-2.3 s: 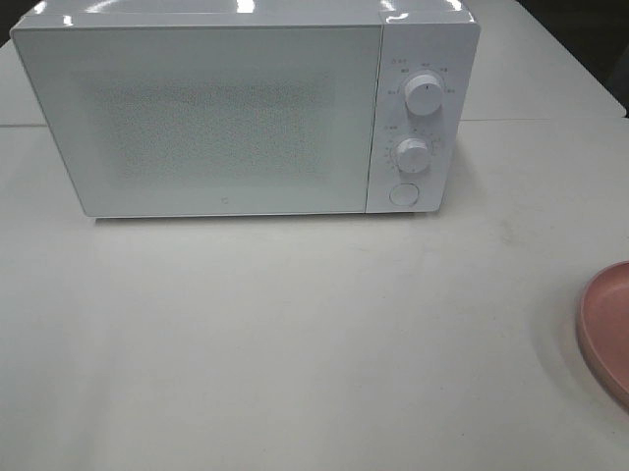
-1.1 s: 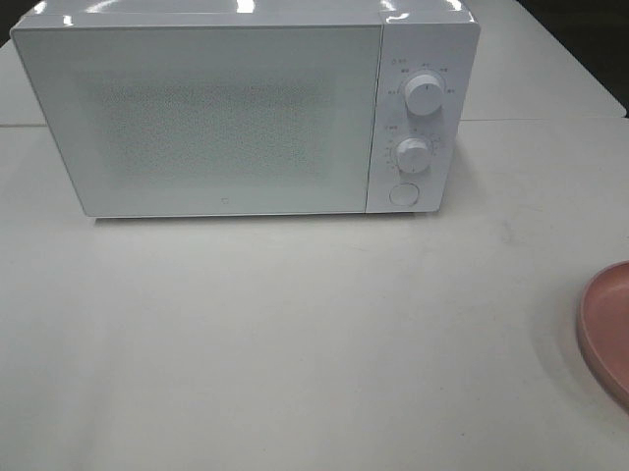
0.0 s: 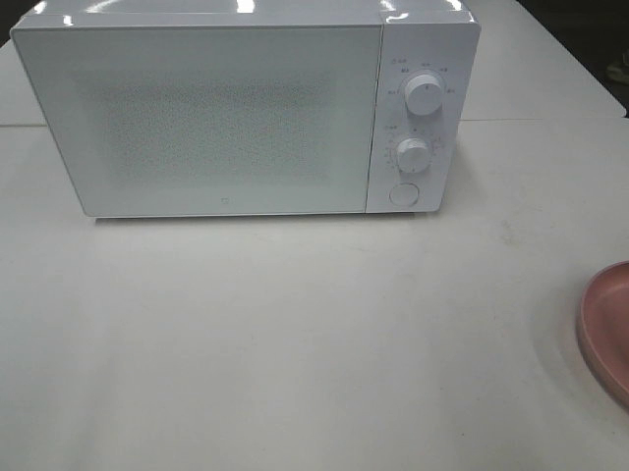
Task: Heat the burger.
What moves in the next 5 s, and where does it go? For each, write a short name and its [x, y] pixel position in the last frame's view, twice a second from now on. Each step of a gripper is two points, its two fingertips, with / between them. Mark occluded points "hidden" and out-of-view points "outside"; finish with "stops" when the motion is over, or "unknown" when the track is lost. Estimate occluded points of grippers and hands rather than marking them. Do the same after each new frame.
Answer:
black robot gripper: outside [611, 147]/[619, 147] [590, 165]/[598, 165] [543, 196]/[551, 196] [498, 222]/[506, 222] [486, 228]/[493, 231] [481, 234]/[485, 240] [465, 230]/[466, 237] [437, 217]/[438, 224] [411, 204]/[412, 210] [411, 192]/[412, 198]

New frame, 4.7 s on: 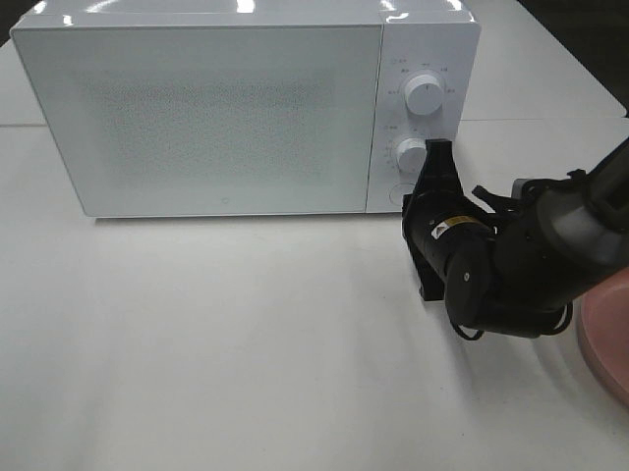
white microwave door: [214, 121] [214, 121] [214, 121] [214, 121] [208, 135] [160, 190] [112, 221] [93, 229] [86, 232] stops
black robot gripper: [411, 201]/[412, 208] [407, 193]/[408, 199] [400, 193]/[401, 199] [402, 191]/[402, 197] [400, 189]/[400, 195] [400, 189]/[400, 195] [402, 194]/[403, 200] [407, 205]/[410, 211] [404, 229]/[409, 233] [397, 259]/[406, 260] [440, 284]/[464, 280]

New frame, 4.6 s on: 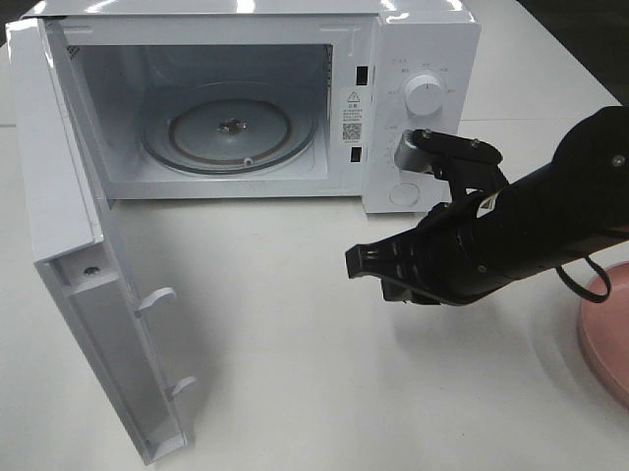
black robot gripper: [395, 265]/[405, 265] [451, 288]/[478, 284] [508, 312]/[552, 303] [564, 336]/[625, 322] [546, 357]/[609, 338] [550, 357]/[611, 336] [547, 366]/[611, 341] [552, 363]/[612, 340] [564, 367]/[607, 347] [581, 371]/[599, 356] [593, 371]/[607, 358]

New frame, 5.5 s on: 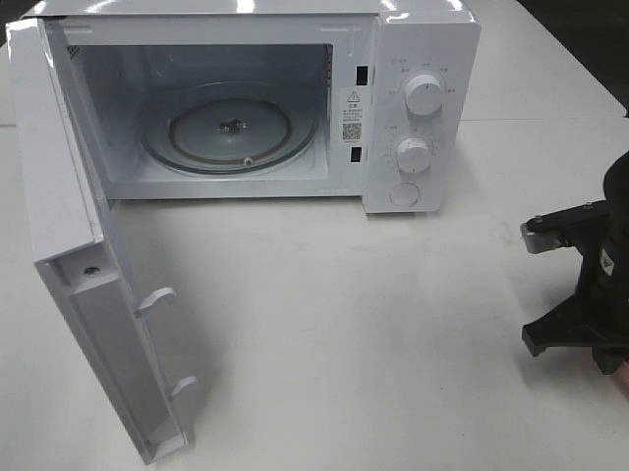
pink plate: [624, 336] [624, 333] [622, 329] [618, 311] [607, 290] [585, 280] [536, 297] [481, 308] [431, 302] [377, 286] [330, 262]
burger: hidden hidden hidden hidden hidden [601, 221] [546, 234] [474, 239] [412, 228] [358, 211] [311, 194]
black robot gripper: [605, 371]/[614, 361] [600, 372]/[609, 361] [595, 374]/[603, 361] [593, 372]/[600, 357] [599, 338]/[605, 320] [606, 284]/[612, 259] [572, 295]/[577, 271] [519, 306]/[521, 283] [472, 296]/[471, 273] [427, 273]/[425, 249] [389, 239]/[387, 216]

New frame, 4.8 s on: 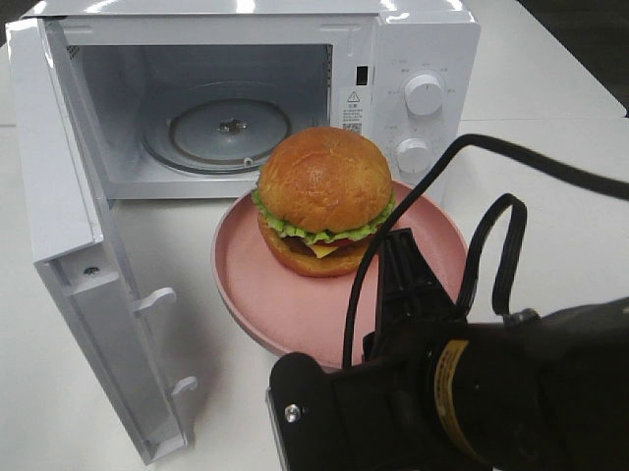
pink plate: [340, 274] [322, 248] [333, 237] [329, 228] [312, 217] [294, 206] [269, 201] [245, 190] [235, 172] [236, 159] [235, 142]
burger: [323, 201] [300, 187] [308, 183] [304, 177] [288, 168] [272, 159] [250, 156] [231, 145] [225, 125] [228, 116] [229, 99]
black robot gripper: [398, 254]/[396, 231] [383, 221]/[380, 198] [394, 201]/[394, 180] [399, 188]/[399, 167] [380, 179]/[380, 158] [361, 170]/[361, 150] [329, 164]/[327, 144] [299, 149]/[297, 129] [283, 129]/[283, 109] [275, 122]/[274, 102] [264, 113]/[263, 96]

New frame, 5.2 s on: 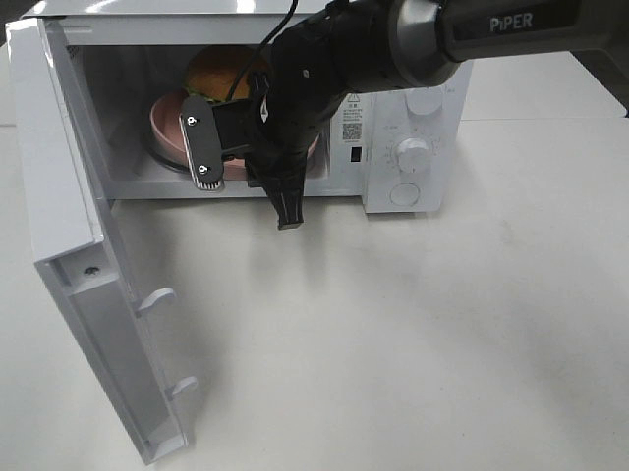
black robot gripper: [259, 110]/[258, 93] [258, 110]/[257, 95] [251, 116]/[251, 101] [246, 135]/[250, 96] [248, 155]/[258, 88] [256, 188]/[272, 84] [286, 219]/[314, 85] [321, 248]/[362, 86] [365, 273]/[452, 124] [446, 311]/[549, 190] [533, 345]/[625, 235]

